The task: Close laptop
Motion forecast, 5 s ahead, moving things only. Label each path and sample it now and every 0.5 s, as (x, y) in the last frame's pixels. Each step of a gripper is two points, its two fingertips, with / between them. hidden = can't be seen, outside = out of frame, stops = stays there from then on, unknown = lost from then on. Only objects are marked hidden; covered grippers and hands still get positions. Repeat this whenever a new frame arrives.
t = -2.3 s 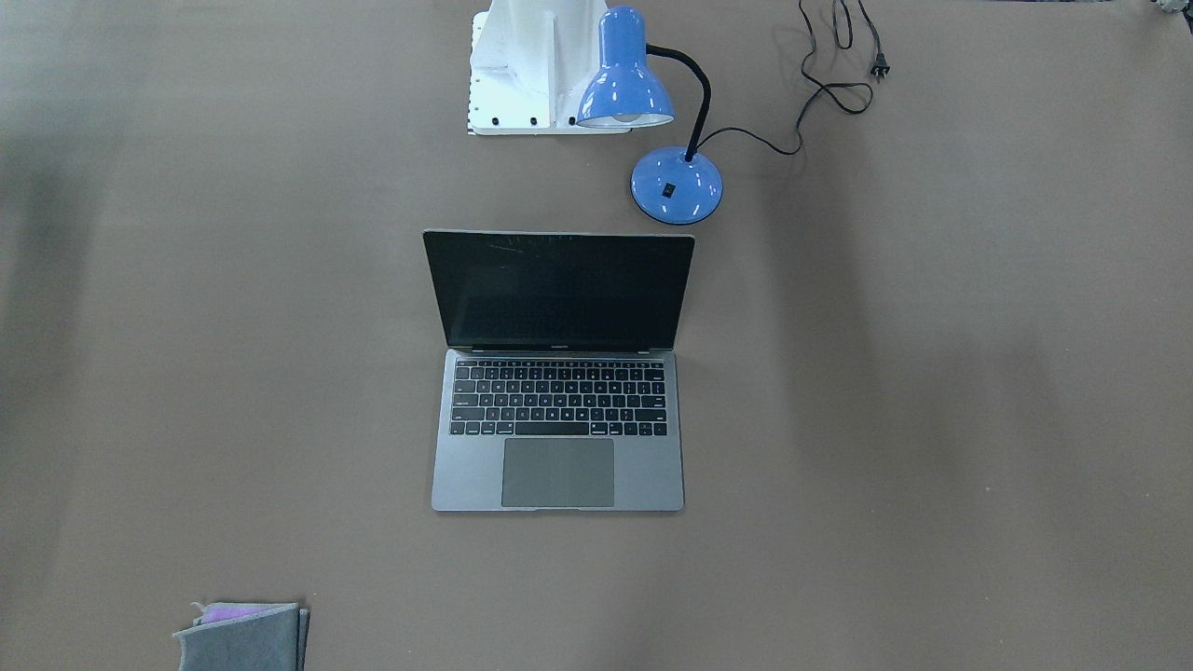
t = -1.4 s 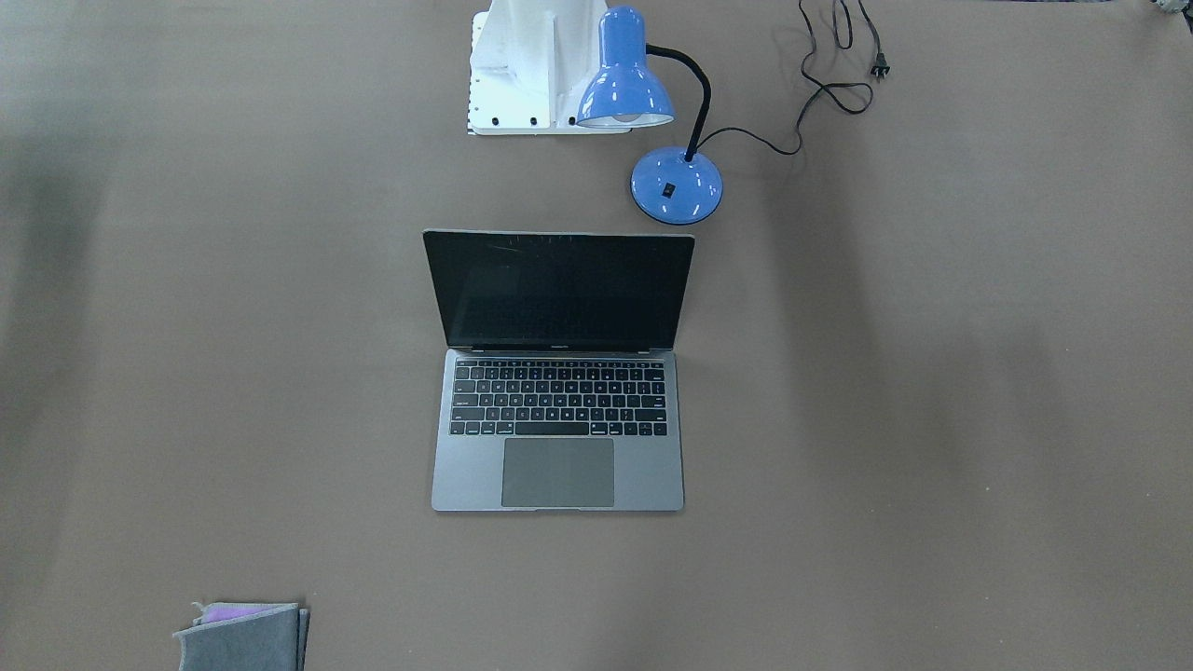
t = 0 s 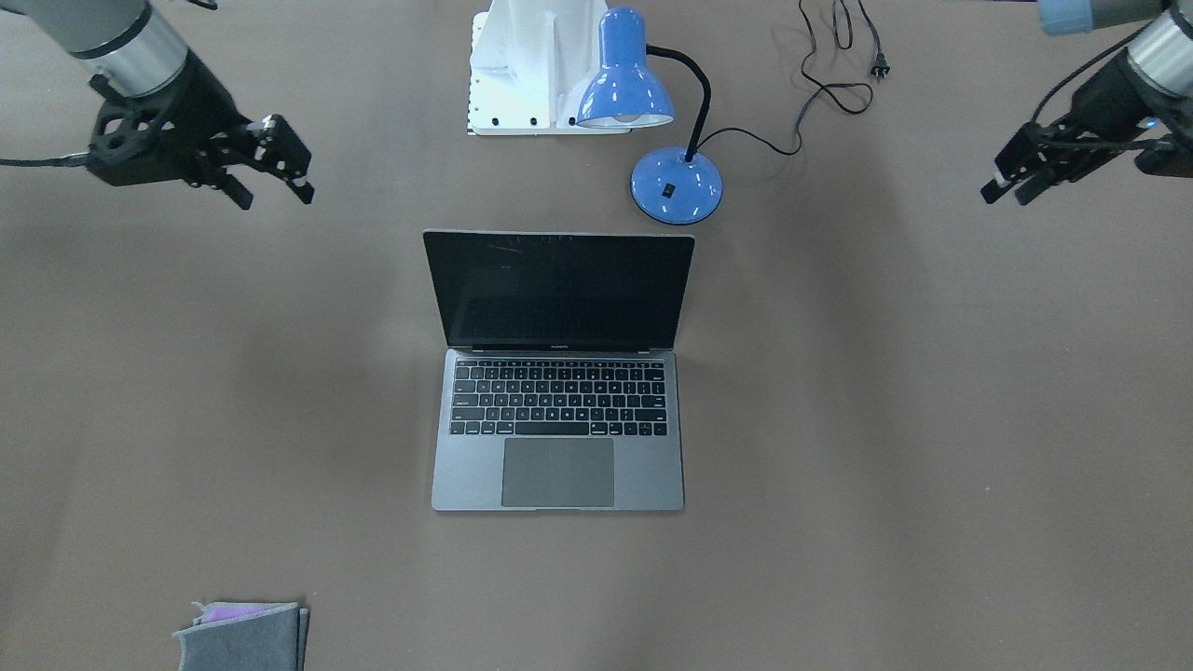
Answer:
grey laptop: (559, 371) (559, 371) (559, 371) (559, 371) (559, 371) (559, 377) (559, 384) (559, 404) (559, 415) (559, 426) (559, 428)
robot's left gripper: (1014, 203)/(982, 201) (838, 193)/(838, 193) (732, 183)/(732, 183) (666, 203)/(666, 203) (650, 220)/(650, 220) (651, 237)/(651, 237) (656, 251)/(656, 251) (653, 269)/(653, 269) (644, 319)/(644, 319) (636, 393)/(636, 393) (643, 454)/(643, 454)
robot's right gripper: (306, 196)/(242, 204) (363, 170)/(354, 172) (409, 166)/(409, 166) (439, 197)/(439, 197) (452, 217)/(452, 217) (452, 230)/(452, 230) (457, 247)/(457, 247) (460, 299)/(460, 299) (463, 344)/(463, 344) (469, 388)/(469, 388) (477, 456)/(477, 456)

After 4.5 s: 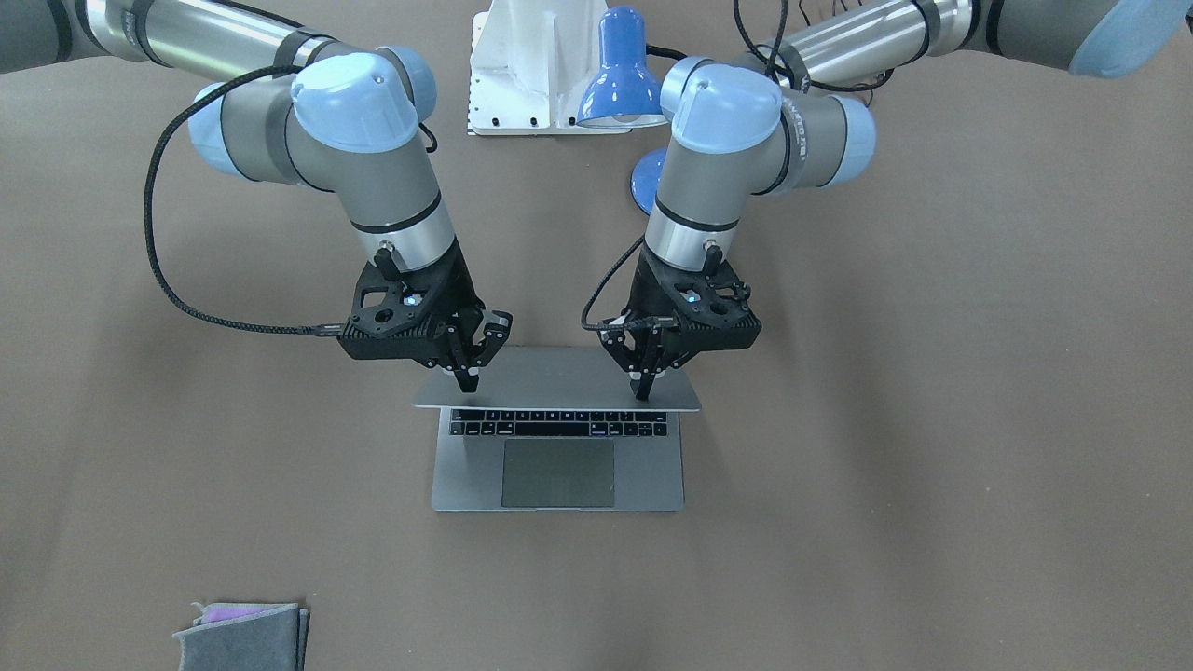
robot's left gripper: (636, 399)/(636, 399) (644, 457)/(644, 457) (653, 490)/(653, 490) (647, 494)/(647, 494) (693, 399)/(693, 399) (854, 266)/(854, 266) (1090, 179)/(1090, 179) outside outside outside/(1191, 158) outside/(1178, 153)
robot's right gripper: (470, 392)/(470, 392) (476, 461)/(476, 461) (484, 483)/(484, 483) (484, 480)/(484, 480) (379, 460)/(379, 460) (115, 397)/(115, 397) outside outside outside outside outside

